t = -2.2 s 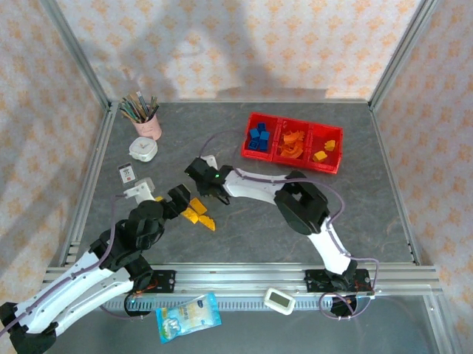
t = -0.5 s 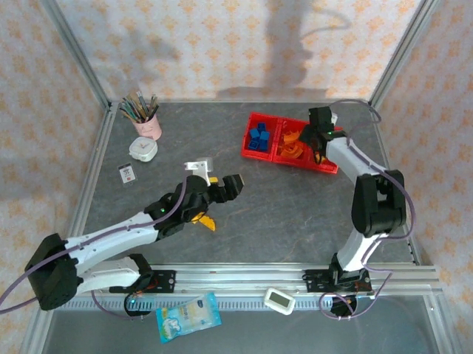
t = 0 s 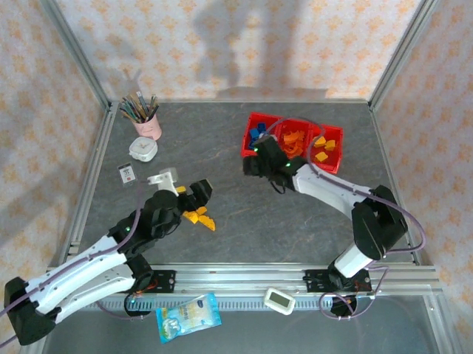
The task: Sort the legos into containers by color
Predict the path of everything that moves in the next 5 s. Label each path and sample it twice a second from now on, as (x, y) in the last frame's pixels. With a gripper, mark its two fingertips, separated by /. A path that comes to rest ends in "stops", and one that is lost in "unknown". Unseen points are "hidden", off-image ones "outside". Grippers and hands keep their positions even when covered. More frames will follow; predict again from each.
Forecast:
yellow sloped lego brick: (207, 223) (207, 223) hidden hidden (233, 188) (289, 145) hidden hidden hidden (319, 152) (319, 152)
robot's left gripper: (184, 187)/(207, 181) (160, 200)/(182, 190) (157, 203)/(178, 191) (157, 203)/(178, 191) (173, 197)/(196, 188) (204, 186)/(226, 181) (220, 181)/(242, 177) (216, 177)/(237, 173) (190, 182)/(211, 176) (166, 196)/(188, 186) (159, 202)/(181, 190)
robot's right gripper: (249, 164)/(267, 163) (207, 208)/(225, 200) (204, 224)/(216, 217) (207, 221)/(211, 218) (232, 193)/(237, 192) (300, 150)/(305, 152) (322, 138)/(328, 141) (309, 130)/(321, 136) (247, 164)/(264, 164) (210, 205)/(227, 197) (202, 212)/(218, 202)

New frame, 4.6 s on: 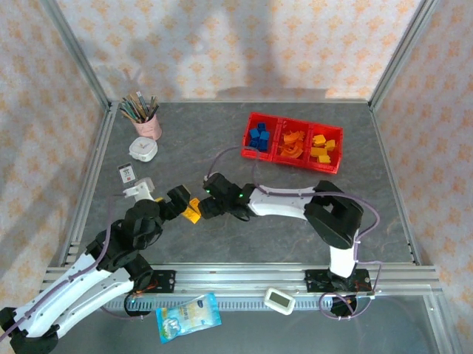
long yellow lego brick: (198, 206) (198, 206) (195, 205) hidden hidden (289, 142) hidden hidden (321, 146) stops
robot's left gripper: (163, 198)/(184, 188) (159, 202)/(181, 190) (159, 202)/(180, 190) (159, 201)/(181, 190) (168, 197)/(191, 187) (191, 188)/(213, 181) (198, 182)/(220, 176) (185, 181)/(206, 173) (156, 196)/(177, 184) (147, 203)/(169, 188) (144, 202)/(165, 187)
robot's right gripper: (205, 207)/(222, 199) (202, 214)/(217, 204) (195, 212)/(210, 202) (203, 207)/(210, 202) (229, 187)/(236, 185) (304, 146)/(310, 148) (317, 136)/(328, 141) (272, 146)/(289, 149) (212, 202)/(229, 193) (185, 221)/(200, 207) (181, 218)/(193, 206)

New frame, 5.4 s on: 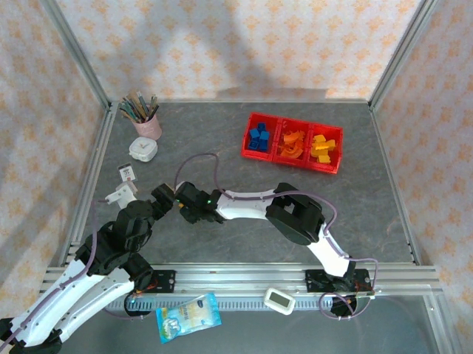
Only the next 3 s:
wide yellow lego brick: (185, 208) (204, 200) (249, 164) hidden (319, 145) stops
robot's left gripper: (144, 202)/(165, 187) (151, 197)/(173, 183) (180, 183)/(202, 175) (205, 176)/(227, 171) (200, 168)/(223, 163) (134, 169)/(159, 156) (130, 171)/(157, 164)
robot's right gripper: (187, 212)/(193, 206) (202, 208)/(208, 204) (264, 159)/(271, 160) (324, 139)/(330, 142) (322, 129)/(343, 141) (343, 169)/(366, 184) (326, 161)/(350, 170)

